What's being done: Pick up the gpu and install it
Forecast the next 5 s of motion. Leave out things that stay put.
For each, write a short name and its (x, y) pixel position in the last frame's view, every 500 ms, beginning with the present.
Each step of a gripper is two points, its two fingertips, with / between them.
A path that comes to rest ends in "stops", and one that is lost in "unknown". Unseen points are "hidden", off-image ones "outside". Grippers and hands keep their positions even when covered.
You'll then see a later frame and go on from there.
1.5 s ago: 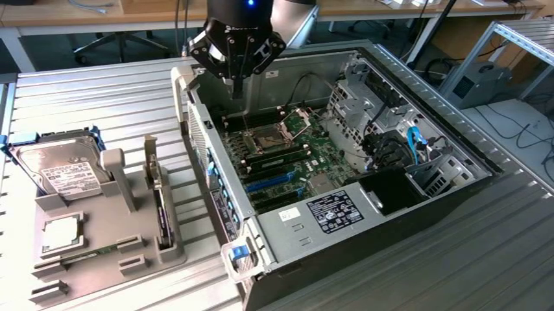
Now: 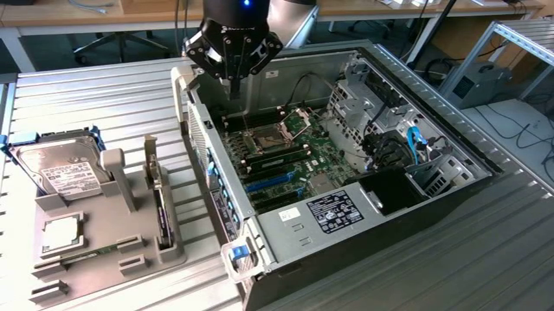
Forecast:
black robot gripper: (232, 98)/(237, 98) (230, 98)/(235, 98) (229, 98)/(234, 98) (229, 98)/(234, 98) (227, 99)/(233, 99) (226, 99)/(232, 99) (225, 99)/(231, 99) (224, 99)/(230, 99) stops

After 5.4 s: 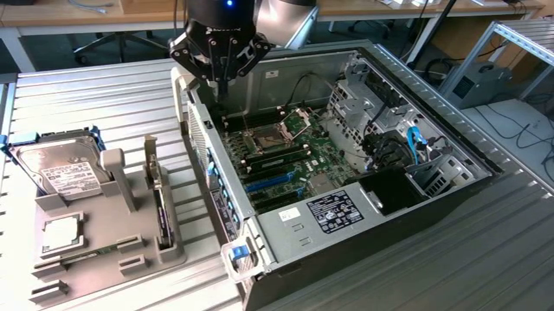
black robot gripper: (220, 100)/(225, 100) (219, 100)/(224, 100) (218, 100)/(223, 100) (216, 100)/(221, 100) (215, 101)/(220, 101) (214, 101)/(219, 101) (213, 101)/(218, 101) (212, 101)/(217, 101) (210, 102)/(215, 102) stops

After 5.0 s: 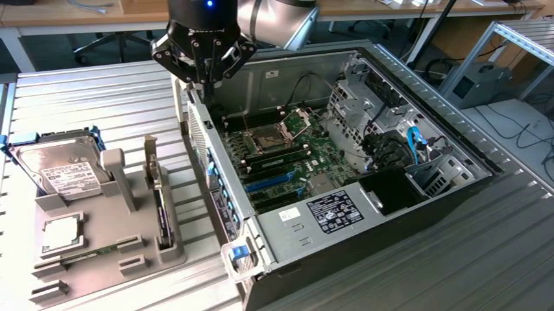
black robot gripper: (206, 103)/(211, 103) (203, 103)/(208, 103) (201, 103)/(206, 103) (200, 104)/(205, 104) (199, 104)/(204, 104) (198, 104)/(204, 104) (197, 104)/(203, 104) stops

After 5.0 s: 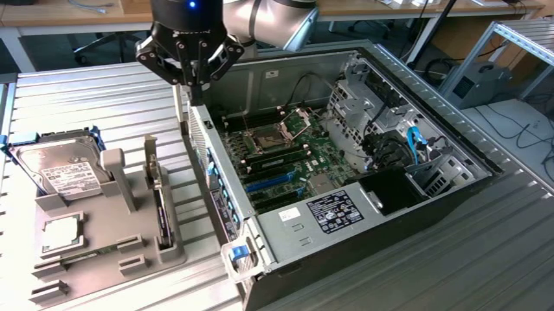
black robot gripper: (194, 105)/(199, 105) (193, 105)/(198, 105) (191, 105)/(197, 105) (190, 105)/(196, 105) (189, 105)/(195, 105) (187, 106)/(193, 106) (186, 106)/(192, 106) (183, 107)/(190, 106) (181, 108)/(187, 107) (179, 108)/(185, 107) (177, 109)/(183, 108)

